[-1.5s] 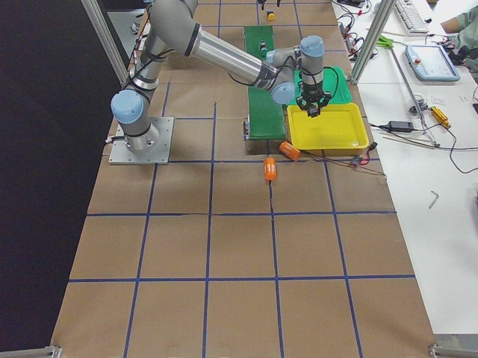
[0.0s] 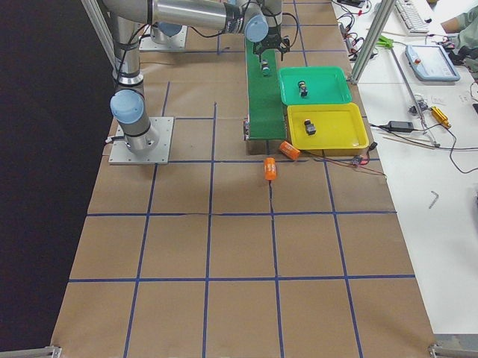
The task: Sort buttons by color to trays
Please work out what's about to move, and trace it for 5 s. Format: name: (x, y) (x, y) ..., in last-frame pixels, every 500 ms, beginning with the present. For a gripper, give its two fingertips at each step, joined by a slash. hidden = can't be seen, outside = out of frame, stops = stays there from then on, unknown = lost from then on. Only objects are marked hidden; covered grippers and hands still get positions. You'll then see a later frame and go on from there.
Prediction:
green button with black body: (265, 69) (266, 75) (266, 81) (270, 86) (274, 90) (278, 95) (290, 93) (302, 92) (314, 90) stops
yellow button with black body: hidden hidden hidden hidden hidden hidden hidden hidden (261, 66) (262, 72) (262, 78)
robot's left gripper: (271, 18)/(265, 18) (273, 16)/(267, 16) (267, 27)/(260, 27) (263, 32)/(253, 31) (263, 21)/(251, 25) (256, 8)/(250, 16) outside/(248, 6) outside stops
robot's right gripper: (261, 61)/(280, 60) (251, 63)/(269, 64) (251, 77)/(269, 76) (256, 91)/(274, 89) (264, 98)/(273, 97) (274, 98)/(281, 97) (298, 87)/(305, 86) (311, 83)/(318, 81) (303, 74)/(321, 71) (274, 58)/(293, 59) (259, 67)/(277, 68)

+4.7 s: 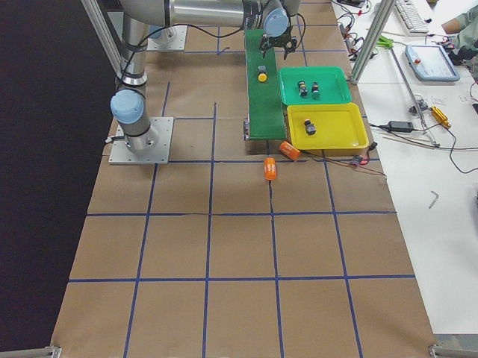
yellow button with black body: (262, 74) (263, 81) (263, 88) (266, 93) (274, 91) (296, 96) (319, 103) (320, 110) (321, 118) stops
robot's right gripper: (264, 57)/(283, 59) (258, 74)/(276, 74) (255, 86)/(273, 86) (257, 97)/(271, 98) (267, 98)/(274, 97) (292, 92)/(299, 90) (320, 110)/(327, 108) (321, 117)/(331, 116) (304, 99)/(324, 104) (286, 75)/(300, 88) (265, 53)/(272, 69)

